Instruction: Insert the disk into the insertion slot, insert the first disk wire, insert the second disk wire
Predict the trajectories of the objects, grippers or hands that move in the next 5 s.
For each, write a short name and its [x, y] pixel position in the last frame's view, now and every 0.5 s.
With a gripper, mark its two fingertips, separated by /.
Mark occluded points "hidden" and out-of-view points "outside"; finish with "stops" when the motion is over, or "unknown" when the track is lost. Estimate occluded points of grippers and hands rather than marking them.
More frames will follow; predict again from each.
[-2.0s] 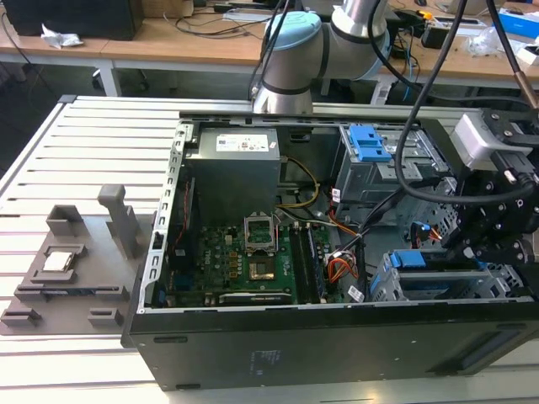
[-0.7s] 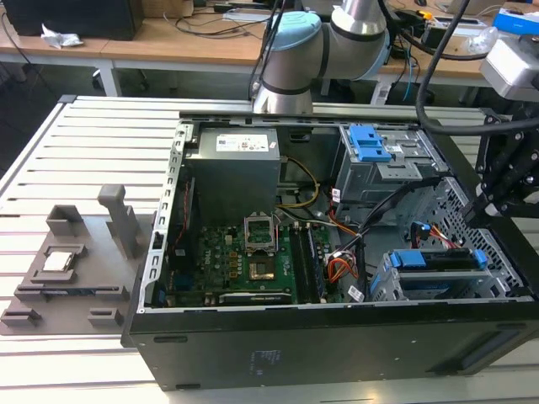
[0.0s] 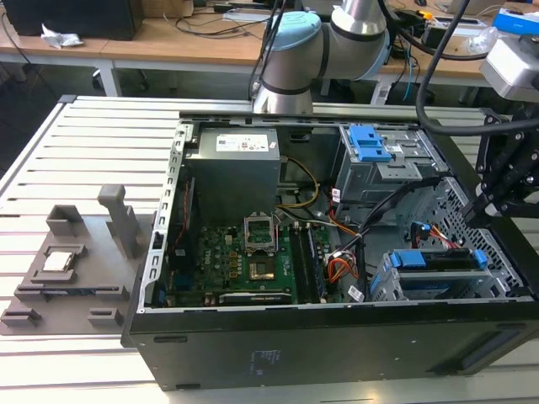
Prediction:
gripper: [477, 214]/[478, 215] [477, 214]/[478, 214] [475, 210]/[480, 219] [469, 207]/[478, 222] [452, 207]/[460, 222] [440, 207]/[447, 222] [432, 210]/[439, 225] [427, 213]/[433, 227] [424, 218]/[430, 232] [423, 221]/[428, 235] [425, 226]/[426, 230]

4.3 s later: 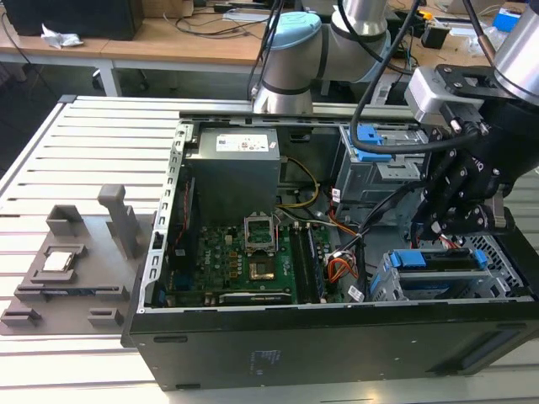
blue SATA data cable connector: [420, 230] [419, 231] [418, 233] [419, 238] [424, 244] [431, 245] [437, 245] stops
gripper: [423, 219]/[429, 233] [423, 221]/[428, 235] [425, 226]/[426, 230] [428, 235]/[430, 239] [431, 237]/[432, 241] [442, 239]/[444, 243] stops

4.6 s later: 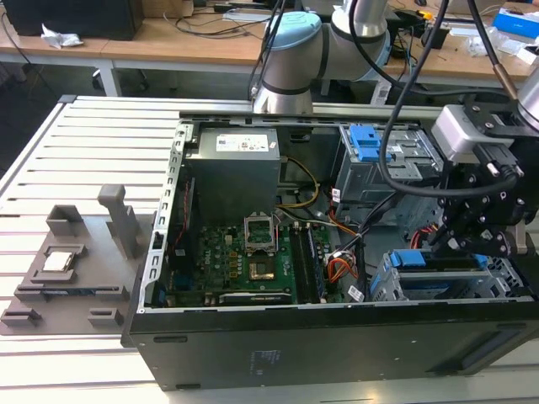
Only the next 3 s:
gripper: [443, 241]/[445, 245] [443, 243]/[445, 247] [445, 245]/[447, 249] [445, 245]/[447, 249] [448, 237]/[453, 247] [454, 226]/[458, 234] [462, 217]/[462, 217]

